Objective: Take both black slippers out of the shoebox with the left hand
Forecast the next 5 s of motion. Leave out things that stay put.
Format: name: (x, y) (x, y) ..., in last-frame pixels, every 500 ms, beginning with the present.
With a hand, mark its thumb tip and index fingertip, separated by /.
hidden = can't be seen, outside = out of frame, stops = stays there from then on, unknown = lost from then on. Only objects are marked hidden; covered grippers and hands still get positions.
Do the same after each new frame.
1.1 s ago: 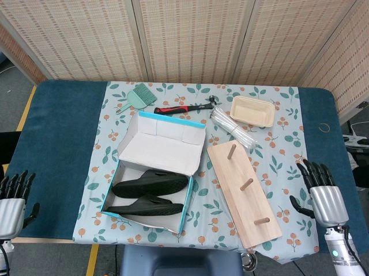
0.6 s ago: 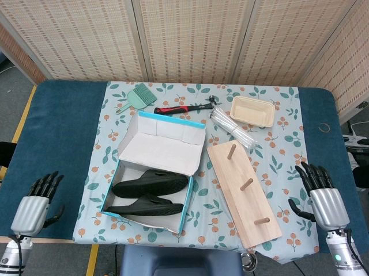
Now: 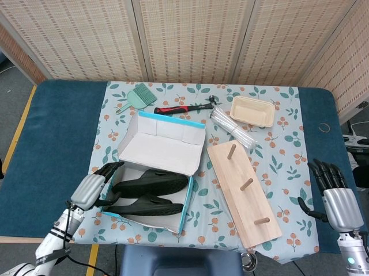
black slipper: (151, 184) (151, 184) (151, 185) (152, 184) (141, 168) (97, 139) (61, 139) (44, 157) (43, 162) (48, 163) (47, 162)
left robot hand: (119, 194)/(123, 163) (134, 197)/(141, 168) (137, 197)/(142, 175) (136, 196)/(140, 178) (123, 183)/(125, 168) (82, 157)/(79, 144) (56, 147)/(52, 129) (56, 153)/(51, 126) (85, 169)/(80, 140) (118, 200)/(122, 166) (134, 213)/(146, 177)
right robot hand: (299, 198)/(309, 163) (299, 199)/(309, 164) (300, 198)/(309, 164) (300, 198)/(309, 164) (298, 200)/(307, 165) (296, 201)/(304, 167) (294, 203)/(301, 168) (292, 204)/(298, 169) (291, 204)/(297, 170) (291, 206)/(297, 171) (296, 209)/(301, 172)

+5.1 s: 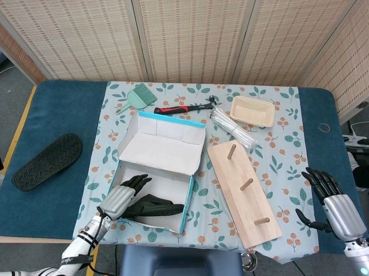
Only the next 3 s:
black slipper: (148, 206) (148, 206) (148, 206) (147, 198) (132, 167) (77, 146) (51, 154)
left robot hand: (137, 215)/(151, 179) (142, 219)/(156, 180) (143, 218)/(156, 186) (137, 208)/(145, 188) (122, 179)/(122, 163) (73, 158)/(73, 141) (53, 160)/(51, 141)
right robot hand: (297, 210)/(302, 172) (295, 212)/(299, 174) (295, 212)/(300, 175) (295, 211)/(299, 174) (293, 211)/(297, 175) (291, 212)/(295, 176) (290, 212)/(293, 176)

